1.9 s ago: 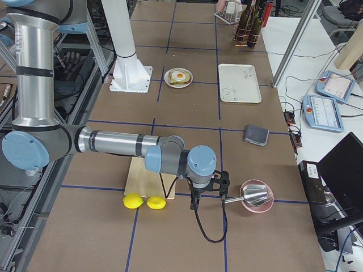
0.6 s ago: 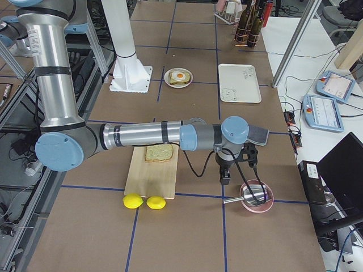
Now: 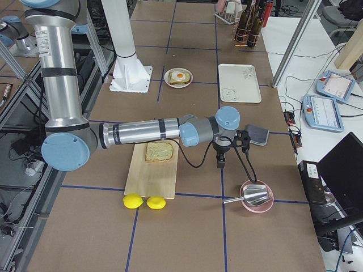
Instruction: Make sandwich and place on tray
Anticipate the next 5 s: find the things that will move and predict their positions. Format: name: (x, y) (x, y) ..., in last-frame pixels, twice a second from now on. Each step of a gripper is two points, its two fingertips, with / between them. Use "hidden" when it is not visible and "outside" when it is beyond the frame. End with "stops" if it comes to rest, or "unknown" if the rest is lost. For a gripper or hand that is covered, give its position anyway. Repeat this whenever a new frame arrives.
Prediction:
robot's left gripper: outside outside/(213, 4) (213, 3)/(213, 7) (211, 6)/(211, 10) stops
robot's right gripper: (218, 147)/(219, 165) (193, 143)/(192, 159) (177, 143)/(174, 159) (172, 147)/(171, 163) (166, 148)/(165, 164) (160, 150)/(159, 165) (158, 152)/(158, 164) (158, 155)/(158, 162) (157, 157)/(157, 163) (157, 158)/(157, 164) (158, 157)/(158, 159)

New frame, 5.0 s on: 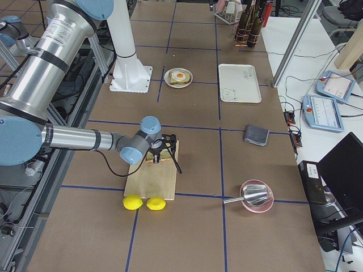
plain bread slice: (159, 151) (168, 130) (177, 109) (179, 93) (180, 77) stops
robot's left gripper: (210, 8)/(210, 11) (210, 8)/(210, 11) (210, 8)/(210, 12) (210, 9)/(210, 12) (210, 9)/(210, 13) (209, 11)/(210, 14) (207, 20)/(208, 23) (202, 37)/(203, 40) (193, 50)/(194, 53) (182, 61)/(183, 64) (174, 69)/(175, 71)
robot's right gripper: (158, 157)/(158, 159) (163, 140)/(163, 142) (177, 112)/(177, 114) (187, 84)/(187, 85) (182, 74)/(182, 75) (182, 75)/(182, 77) (182, 75)/(182, 77) (183, 70)/(182, 80) (190, 69)/(188, 80) (197, 75)/(196, 86) (198, 78)/(197, 89)

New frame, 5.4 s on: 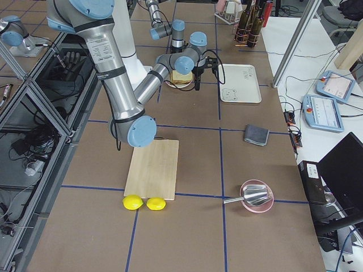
plain bread slice: (181, 74) hidden hidden hidden (205, 65) (218, 67) (232, 70) (244, 72) (244, 73) stops
round white plate: (178, 78) (180, 76) (182, 74) (186, 72) (202, 70) (216, 72) (230, 74) (242, 77) (242, 78) stops
bread slice with fried egg: (179, 78) hidden hidden hidden (204, 69) (217, 72) (230, 74) (242, 77) (242, 78) stops
robot's left gripper: (174, 71)/(174, 73) (175, 71)/(175, 71) (176, 68)/(176, 68) (179, 66)/(179, 66) (192, 63)/(193, 64) (209, 66)/(210, 66) (220, 71)/(221, 71) (227, 75)/(228, 75) (226, 75)/(228, 75) (213, 66)/(222, 65) (211, 45)/(218, 47)
robot's right gripper: (197, 78)/(197, 90) (196, 80)/(196, 92) (195, 86)/(195, 98) (195, 93)/(196, 105) (196, 110)/(199, 123) (202, 134)/(207, 148) (204, 142)/(208, 157) (204, 142)/(208, 158) (204, 142)/(209, 157) (205, 142)/(209, 157) (203, 151)/(207, 168)

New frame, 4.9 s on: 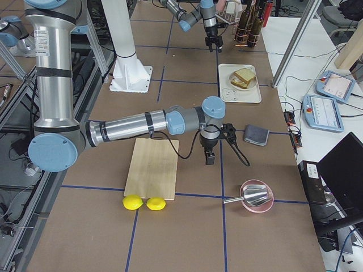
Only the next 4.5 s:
robot's left gripper: (211, 52)/(219, 52) (214, 30)/(218, 34) (218, 7)/(218, 13) outside outside stops
robot's right gripper: (204, 147)/(208, 164) (199, 161)/(204, 180) (196, 168)/(201, 187) (196, 168)/(200, 188) (191, 173)/(192, 194) (188, 175)/(188, 196) (188, 176)/(188, 198) (195, 174)/(195, 195) (195, 173)/(195, 194) (192, 174)/(192, 195)

